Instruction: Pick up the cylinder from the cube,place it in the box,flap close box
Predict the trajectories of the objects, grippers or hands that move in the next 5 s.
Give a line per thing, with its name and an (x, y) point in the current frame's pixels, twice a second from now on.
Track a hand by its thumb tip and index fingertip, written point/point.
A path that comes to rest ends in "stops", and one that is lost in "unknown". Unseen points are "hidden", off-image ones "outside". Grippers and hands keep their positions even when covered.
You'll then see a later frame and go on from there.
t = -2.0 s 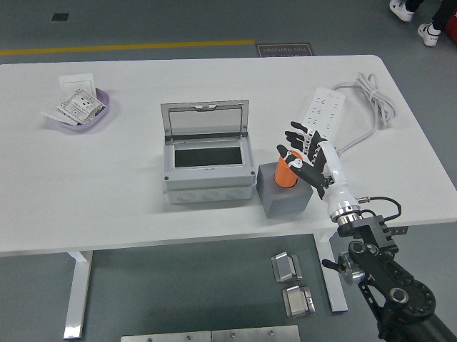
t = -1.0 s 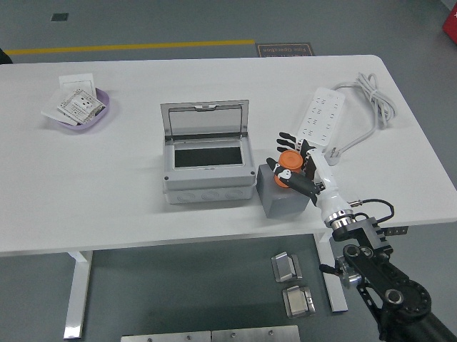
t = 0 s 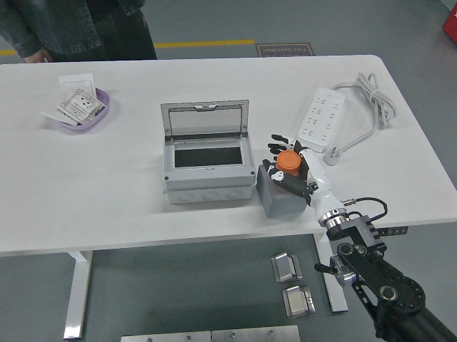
orange cylinder: (286, 169) (286, 169) (284, 171) (282, 172) (282, 165) (279, 148) (236, 141) (218, 145) (221, 143) (220, 144) (220, 148)
black and white robot hand: (264, 161)/(272, 136) (270, 162)/(268, 144) (270, 165)/(265, 154) (267, 166)/(262, 156) (264, 160)/(259, 149) (258, 148)/(252, 137) (216, 145)/(210, 135) (198, 151)/(191, 142) (202, 149)/(196, 141) (200, 149)/(194, 142) (198, 151)/(191, 144)
human hand on the left: (52, 62)/(43, 68) (88, 54)/(82, 60) (120, 48)/(117, 53) (118, 57)/(113, 64) (132, 64)/(127, 75) (175, 73)/(176, 95) (191, 104)/(194, 123) stops

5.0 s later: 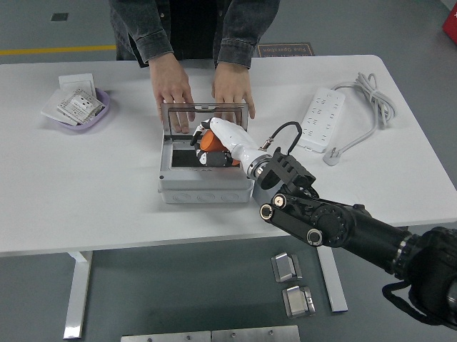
orange cylinder: (220, 148) (221, 151) (221, 150) (220, 155) (218, 163) hidden hidden hidden hidden hidden hidden
black and white robot hand: (198, 151)/(191, 144) (197, 153)/(191, 149) (197, 149)/(189, 128) (191, 159)/(191, 127) (186, 159)/(190, 122) (162, 172)/(166, 136) (152, 110)/(156, 66) (176, 108)/(182, 71) (194, 113)/(202, 81) (191, 125)/(196, 91) (192, 137)/(195, 101)

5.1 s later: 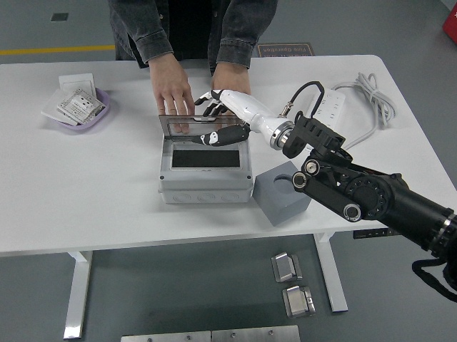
black and white robot hand: (192, 140)/(195, 103) (190, 154)/(191, 117) (190, 169)/(193, 132) (207, 163)/(212, 127) (250, 136)/(255, 104) (337, 105)/(335, 88) (382, 91)/(363, 85) (402, 89)/(374, 85) (398, 91)/(370, 87) (400, 91)/(375, 86) (389, 95)/(378, 88)
human hand on the left: (192, 103)/(192, 118) (193, 105)/(191, 118) (191, 102)/(188, 113) (185, 81)/(176, 93) outside outside outside outside outside outside outside
human hand on the right: (213, 96)/(218, 128) (213, 96)/(218, 126) (212, 97)/(218, 124) (192, 90)/(199, 110) (118, 50)/(126, 57) outside outside outside outside outside outside

